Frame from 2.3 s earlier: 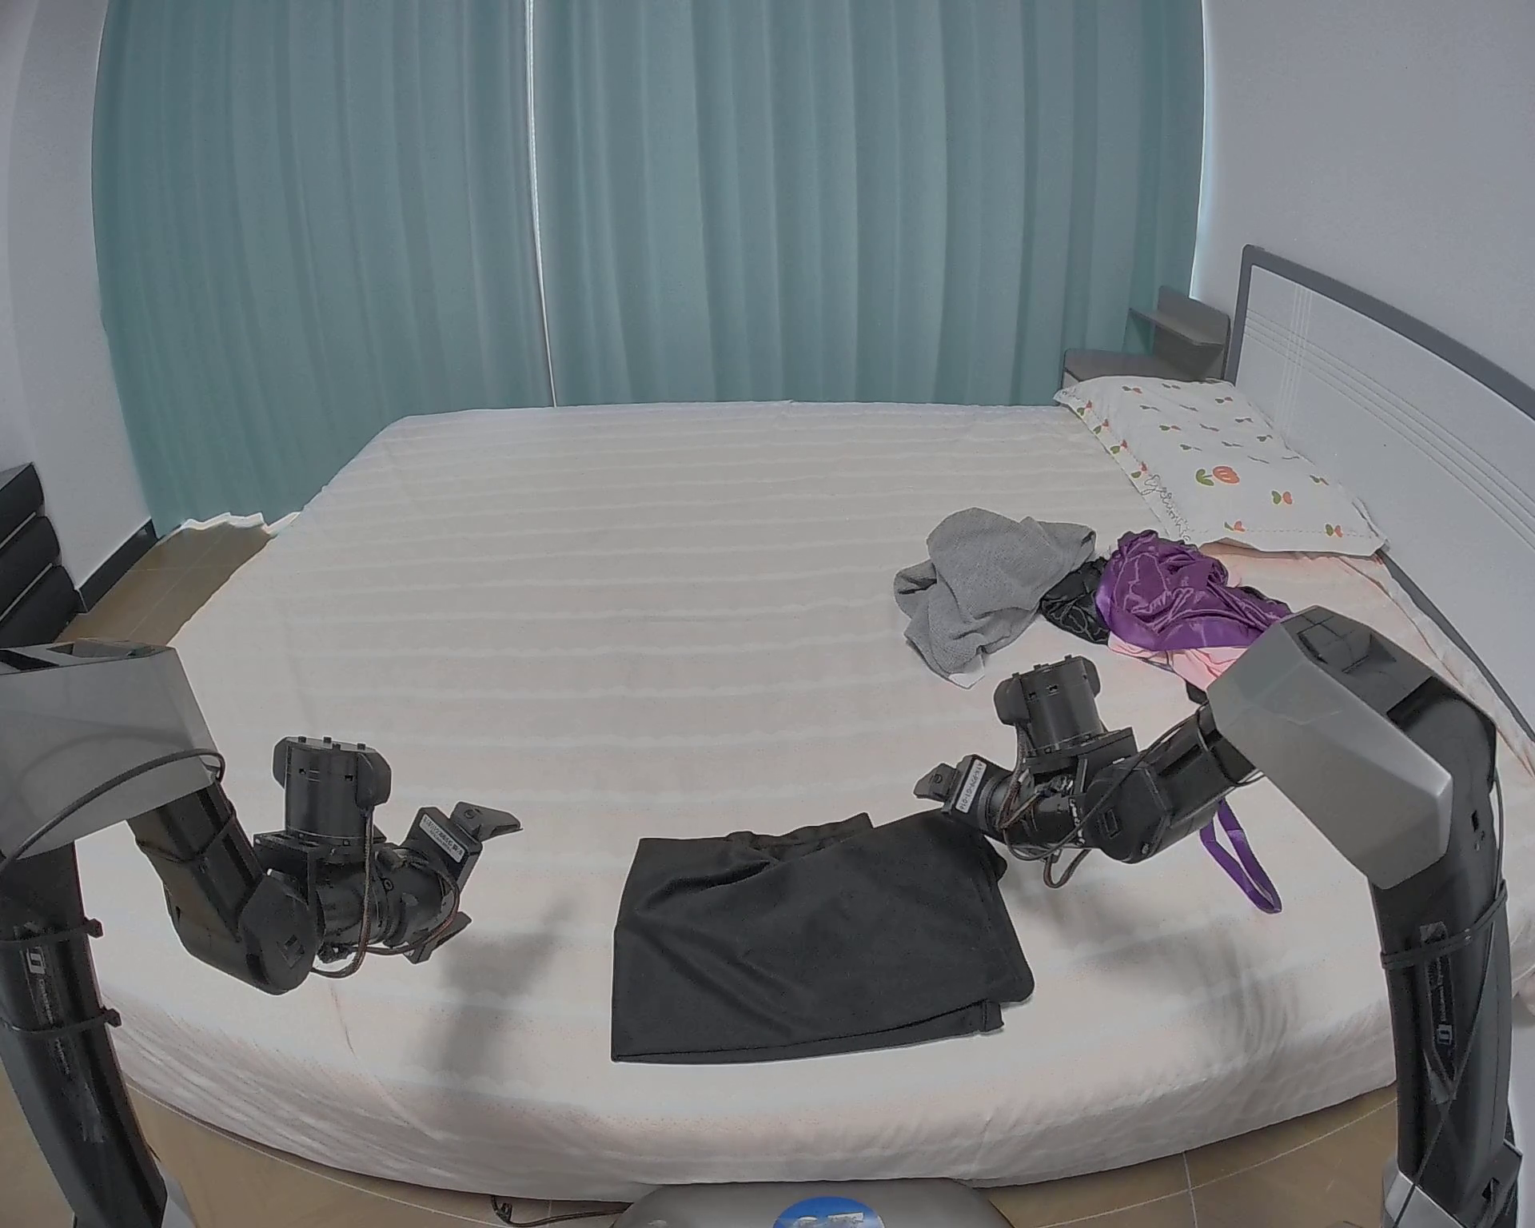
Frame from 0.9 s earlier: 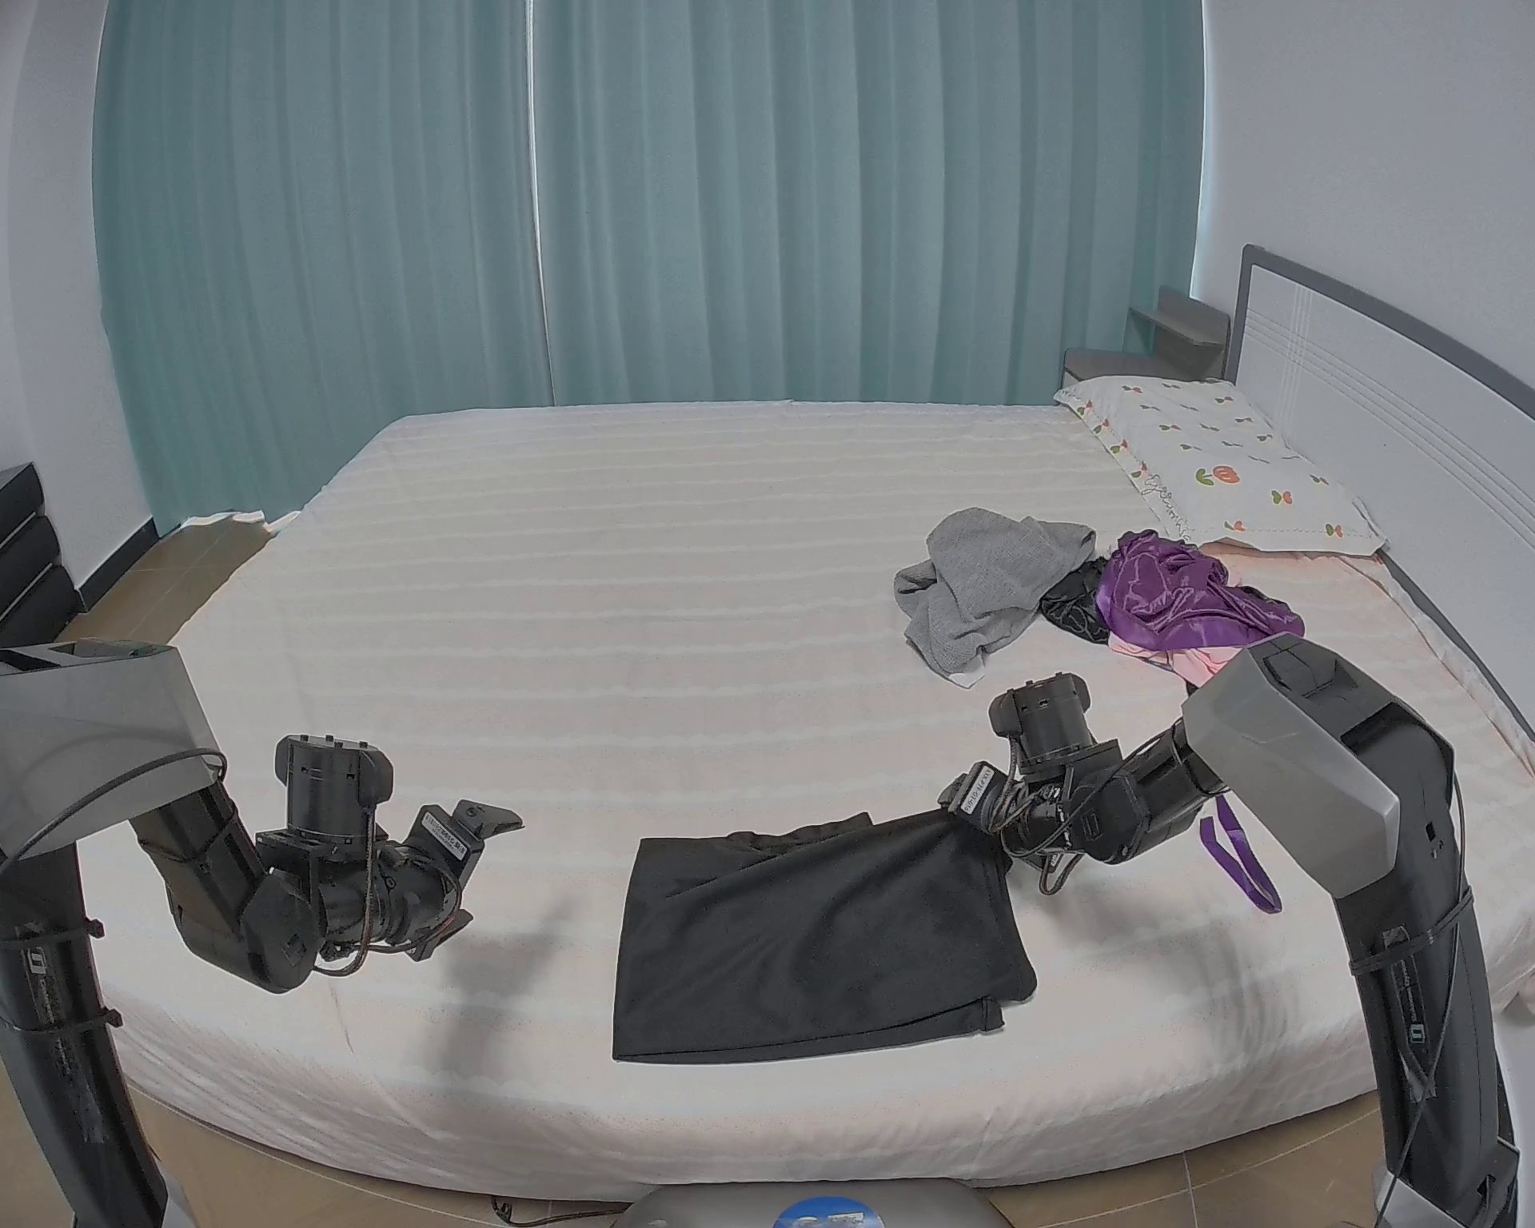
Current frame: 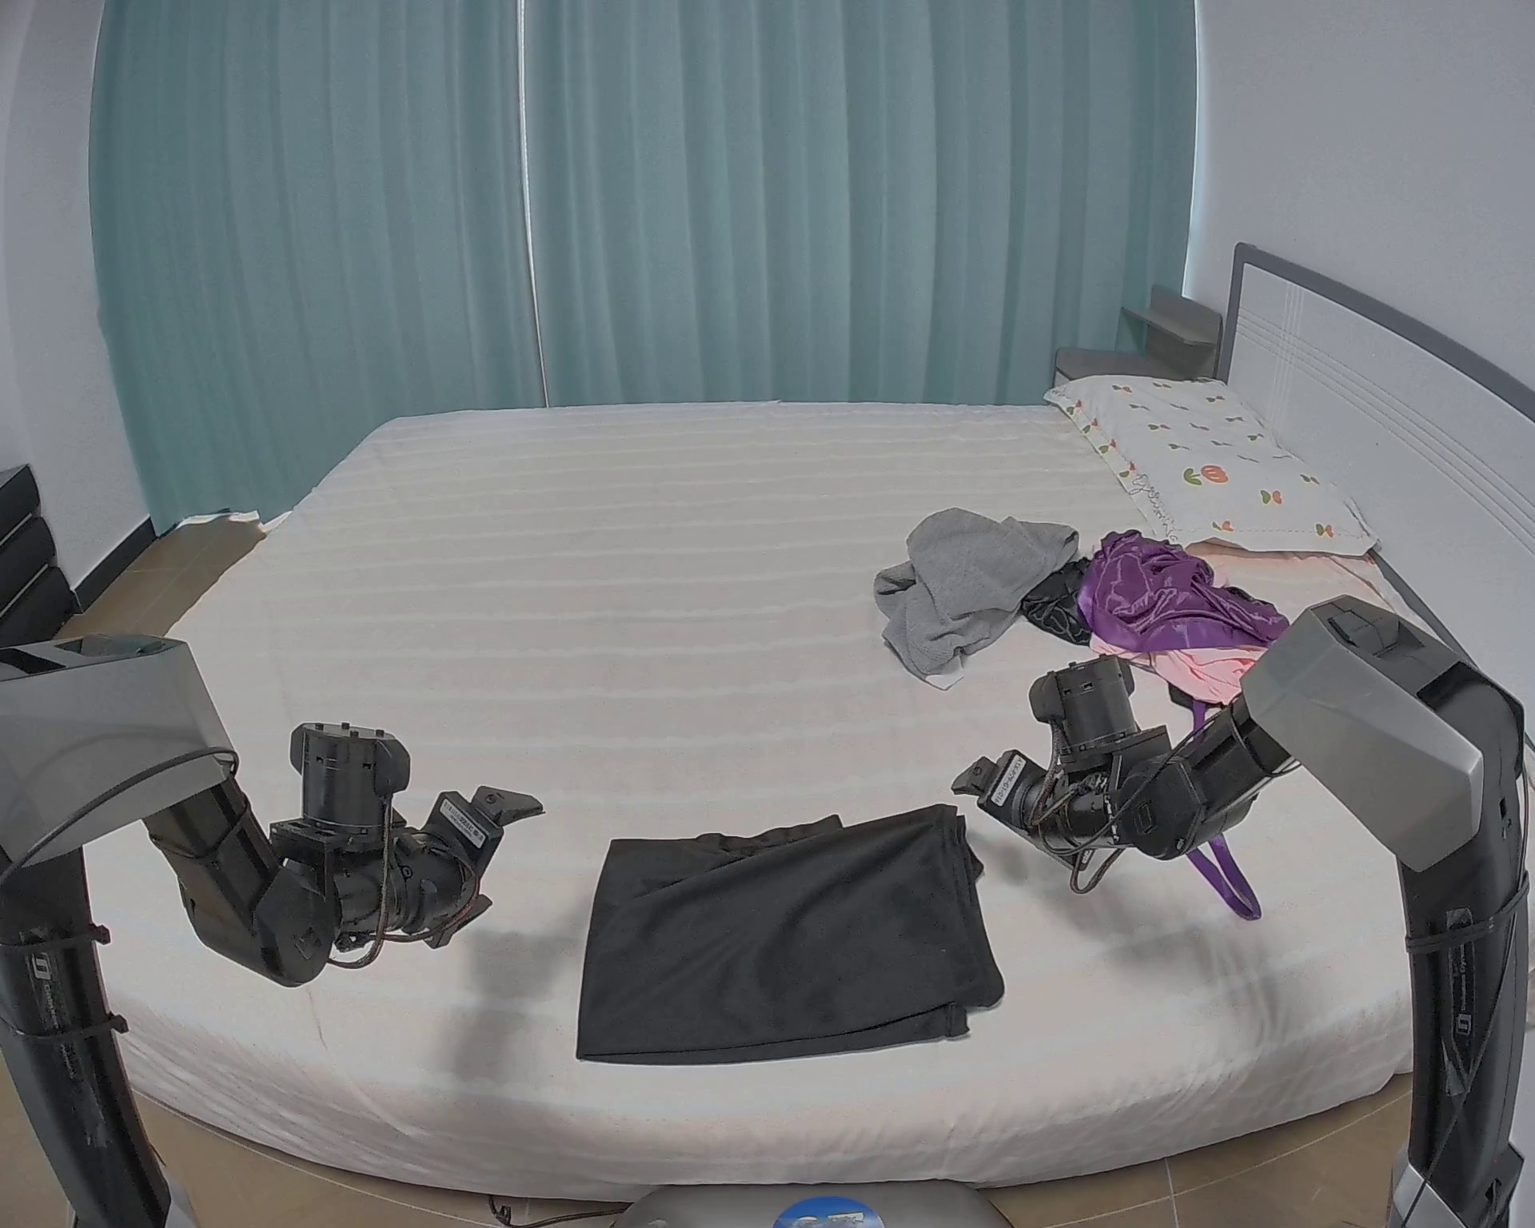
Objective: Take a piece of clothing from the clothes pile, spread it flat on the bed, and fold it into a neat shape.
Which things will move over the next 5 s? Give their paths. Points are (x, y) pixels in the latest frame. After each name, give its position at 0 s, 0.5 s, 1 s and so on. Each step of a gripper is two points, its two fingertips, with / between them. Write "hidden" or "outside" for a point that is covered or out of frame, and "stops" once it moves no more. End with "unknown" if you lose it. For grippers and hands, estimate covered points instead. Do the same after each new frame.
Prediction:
black shorts: (782, 940) (764, 942) (745, 943) (727, 945) (724, 944) stops
robot's left gripper: (484, 899)/(532, 809) (501, 862)/(563, 788) (520, 871)/(596, 817) (549, 858)/(601, 824) (549, 844)/(554, 841) (534, 840)/(538, 837) (528, 846)/(533, 843) stops
robot's right gripper: (966, 787)/(1045, 841) (945, 797)/(1026, 849) (926, 800)/(1007, 853) (929, 799)/(1008, 852) (918, 790)/(997, 842) (878, 791)/(958, 838) (883, 807)/(904, 819) (907, 799)/(911, 801) (850, 779)/(927, 824) (878, 804)/(882, 806) (891, 799)/(895, 801)

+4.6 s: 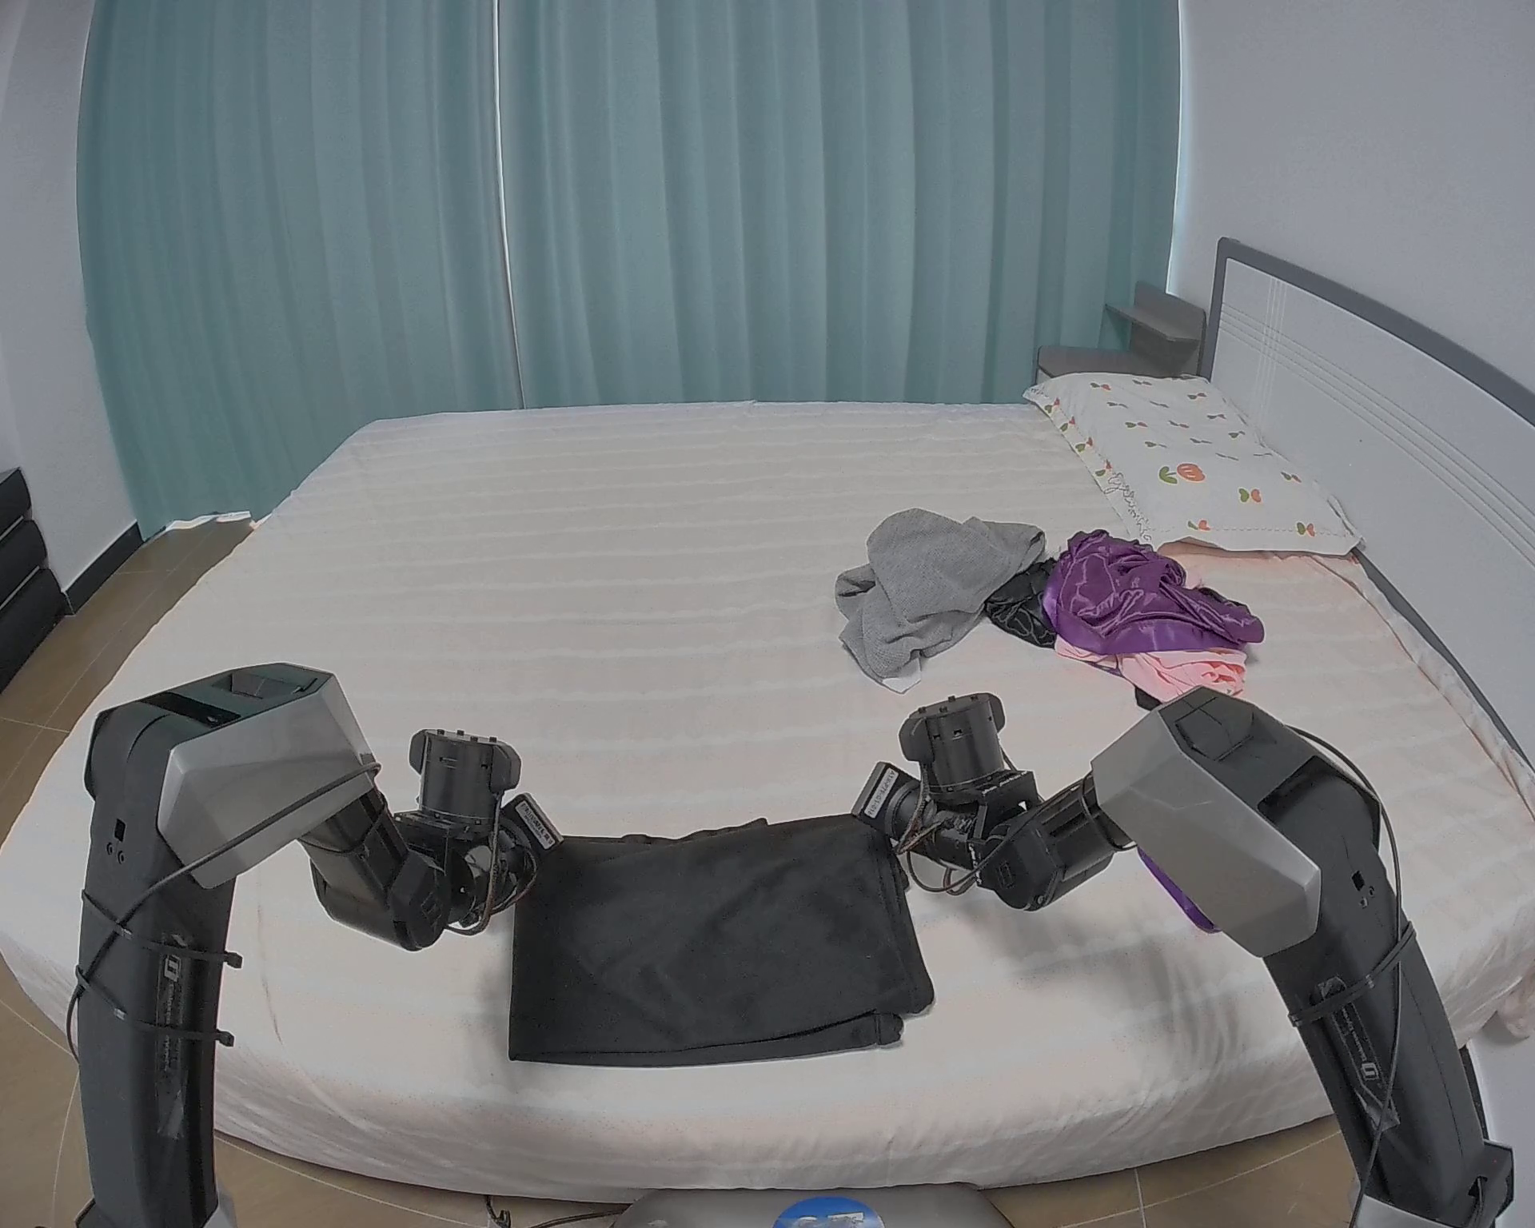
robot's left gripper: (518, 841)/(523, 838) (518, 841)/(523, 838) (485, 866)/(558, 808) (482, 888)/(543, 815) (442, 926)/(492, 841) (428, 921)/(475, 836) stops
robot's right gripper: (882, 802)/(887, 805) (891, 798)/(896, 801) (857, 781)/(932, 825) (881, 857)/(962, 897) (870, 947)/(955, 971) (872, 970)/(957, 990) (915, 986)/(920, 987) (941, 987)/(946, 989) (948, 1000)/(952, 1001) (905, 988)/(991, 1006) (923, 906)/(999, 954)

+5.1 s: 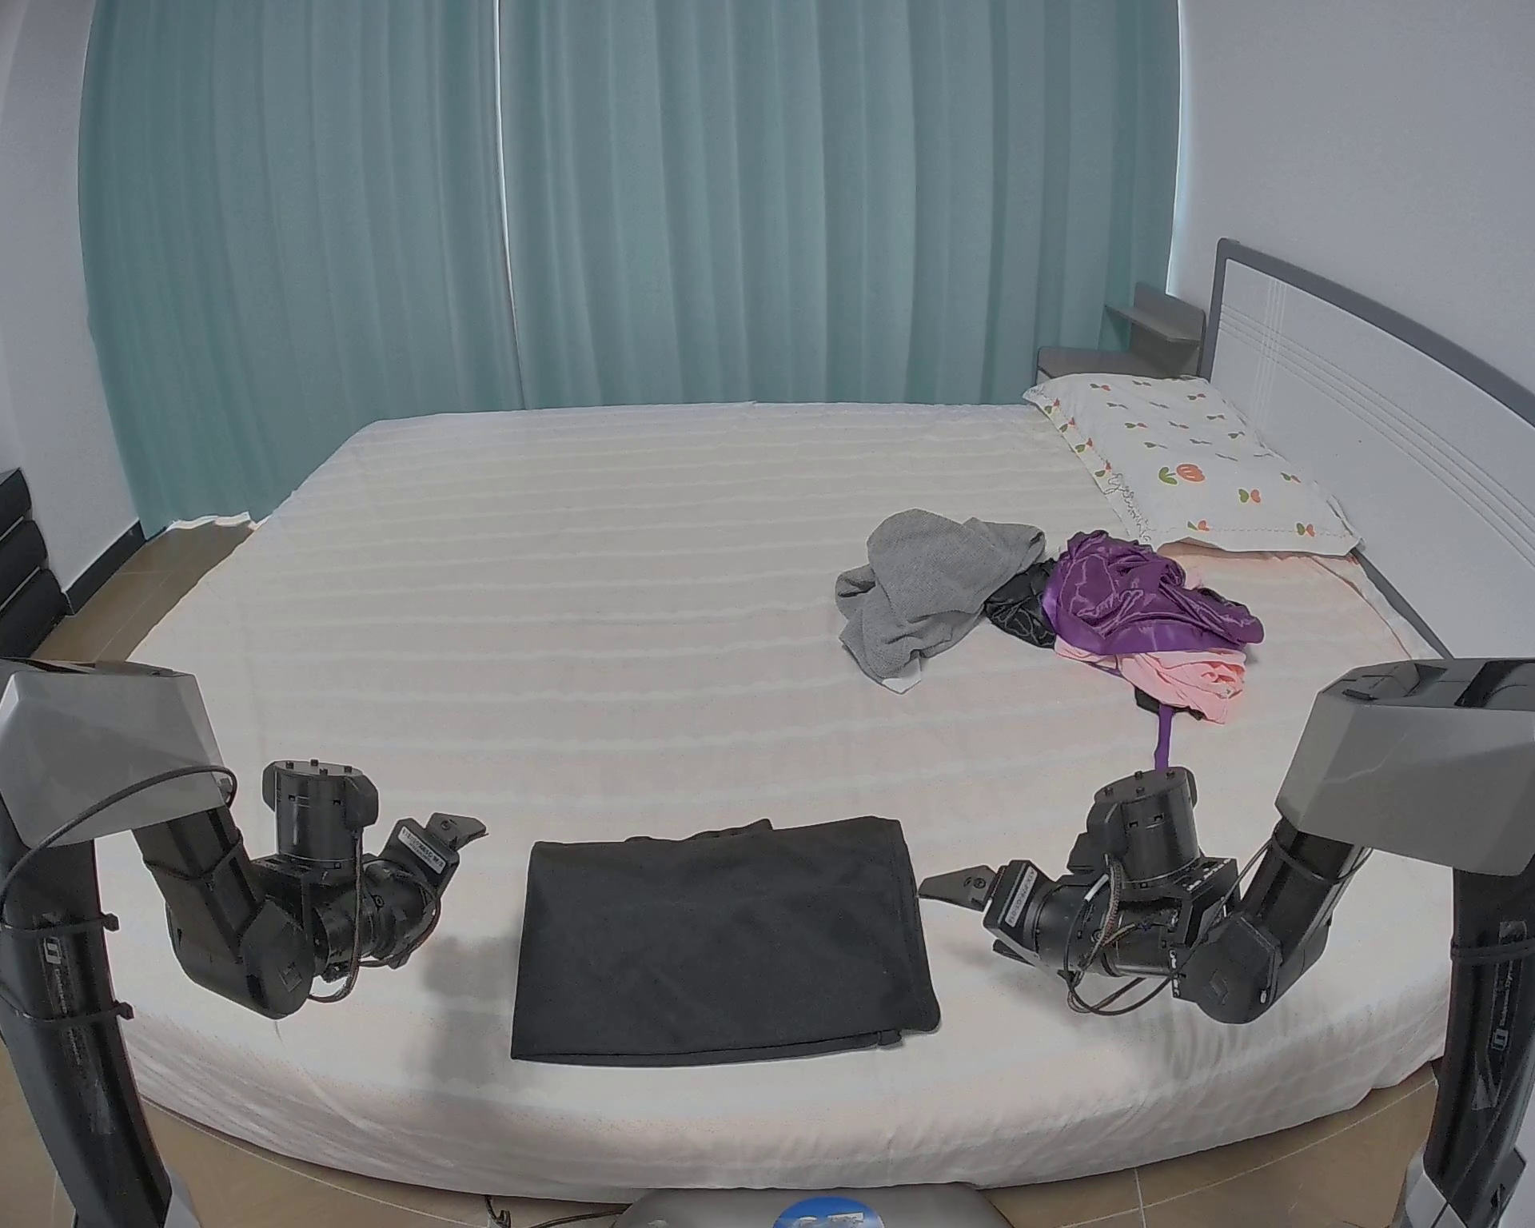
black shorts: (722, 943) (712, 943) (697, 946) (691, 946) (691, 944) (691, 942) (691, 941) (693, 938) (691, 943) (679, 947) (673, 947)
robot's left gripper: (433, 917)/(481, 832) (458, 918)/(510, 835) (458, 933)/(531, 870) (469, 947)/(550, 896) (510, 922)/(515, 919) (507, 920)/(511, 917) (504, 914)/(508, 910) (500, 908)/(505, 905) (491, 902)/(495, 898) (478, 898)/(482, 895) (474, 896)/(478, 892)

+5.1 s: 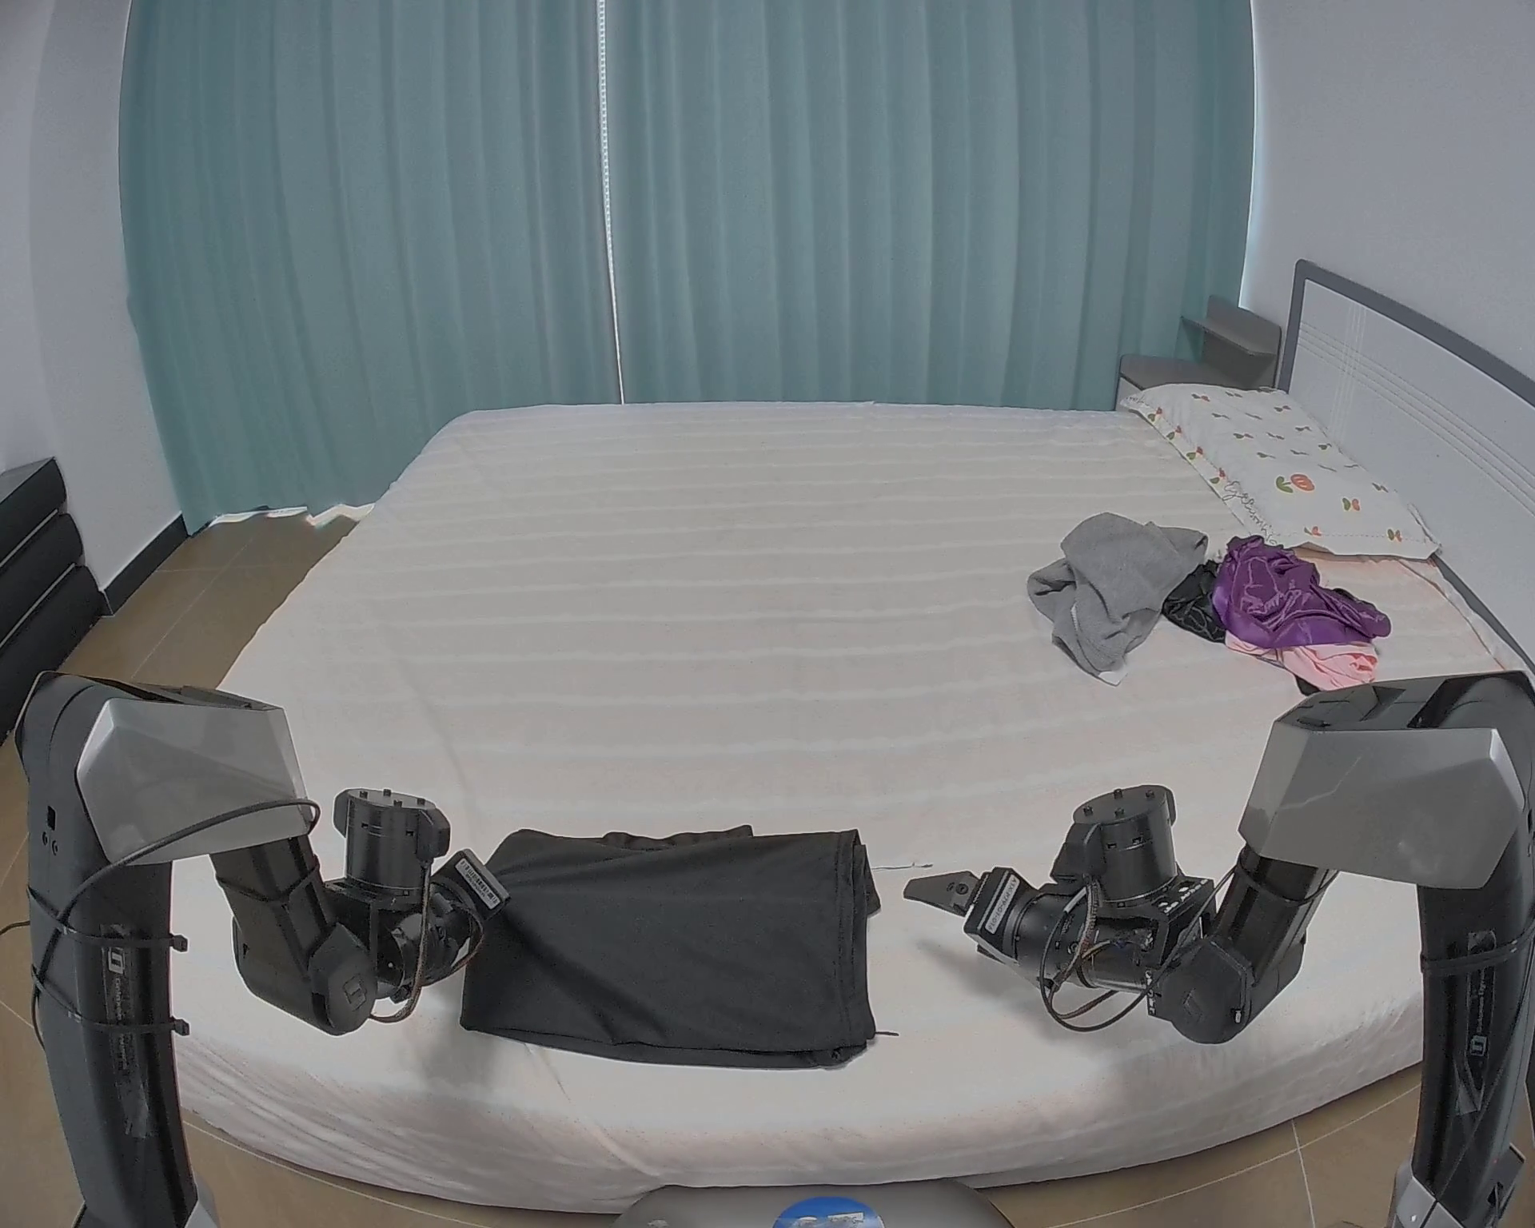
robot's left gripper: (474, 896)/(478, 893) (473, 899)/(477, 895) (472, 913)/(485, 902) (443, 949)/(510, 881) (424, 913)/(487, 837) (388, 852)/(454, 771) (281, 744)/(353, 654) (129, 700)/(211, 611) outside/(26, 699) outside outside
robot's right gripper: (913, 889)/(984, 944) (913, 888)/(984, 943) (913, 886)/(983, 941) (913, 883)/(984, 939) (969, 822)/(1034, 886) (1099, 712)/(1157, 788) (1264, 684)/(1322, 746) (1405, 772)/(1453, 792) (1427, 993)/(1497, 933) (1530, 952)/outside outside

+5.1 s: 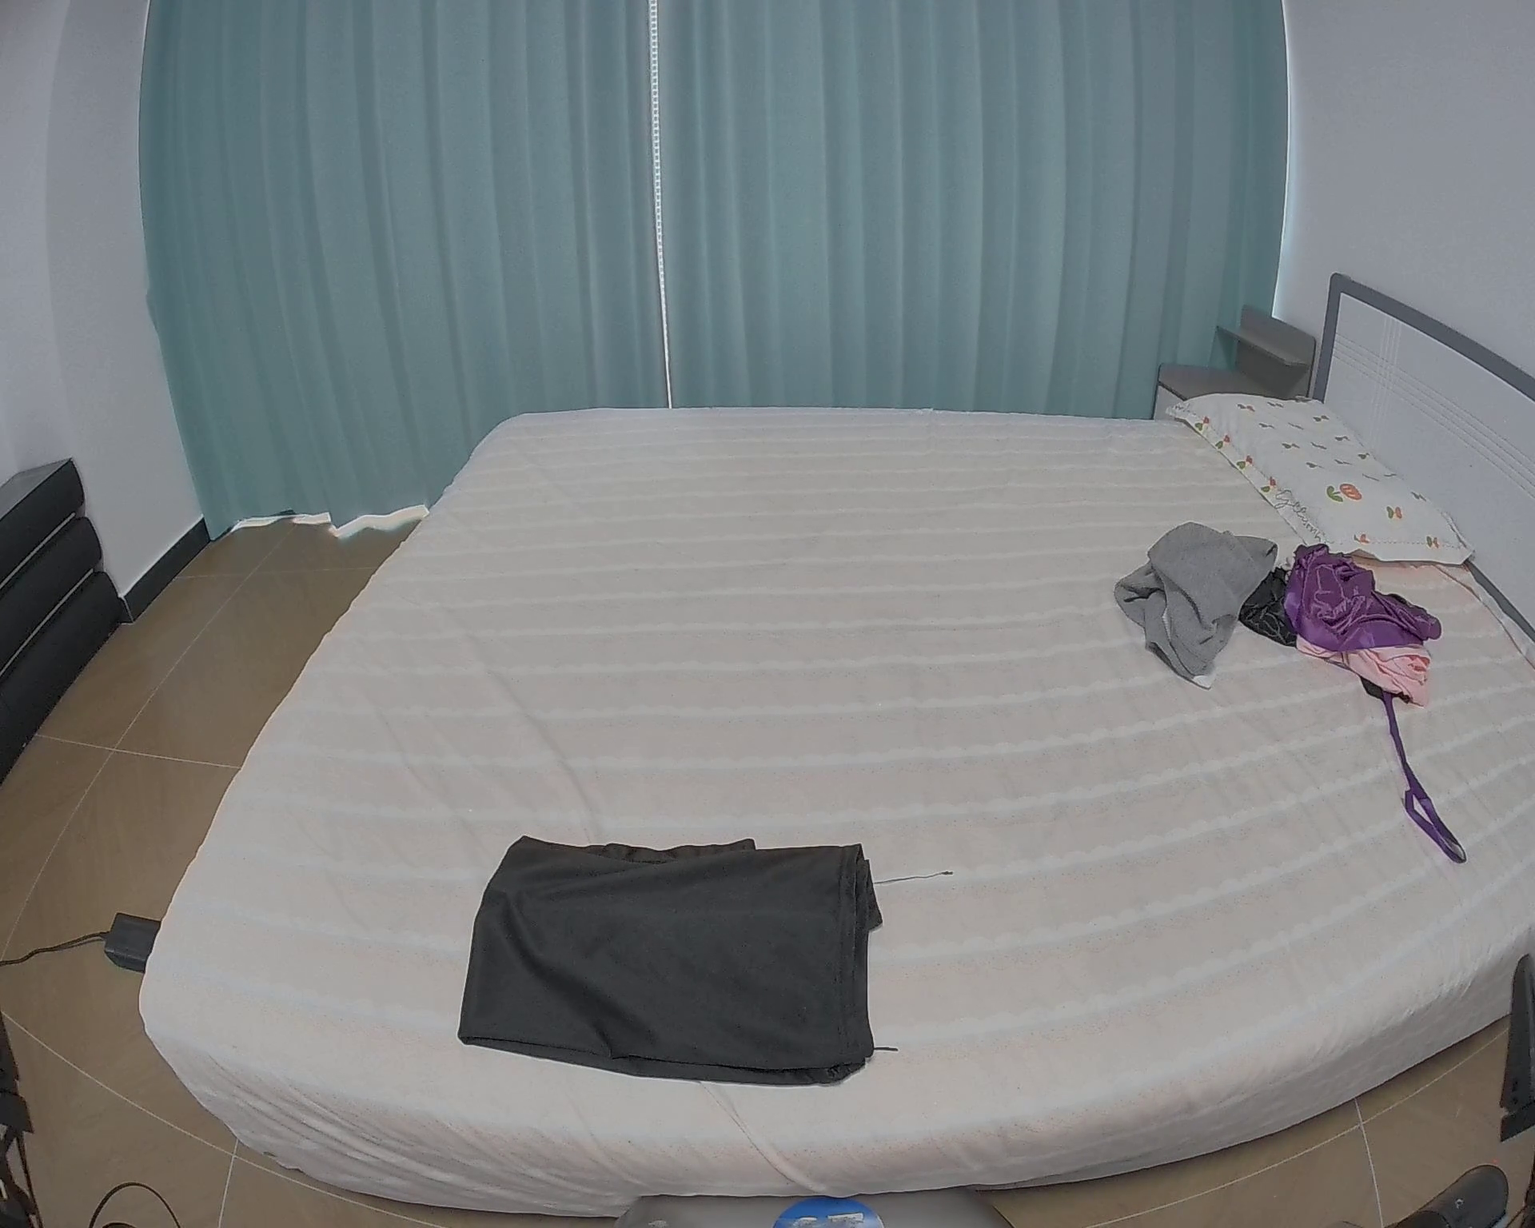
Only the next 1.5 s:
robot's left gripper: outside (32, 971)/(141, 1028) (47, 1005)/(155, 1046) (67, 1026)/(170, 1062)
robot's right gripper: (1526, 951)/outside (1453, 1020)/outside (1433, 1041)/(1517, 987) (1433, 1041)/(1517, 987)

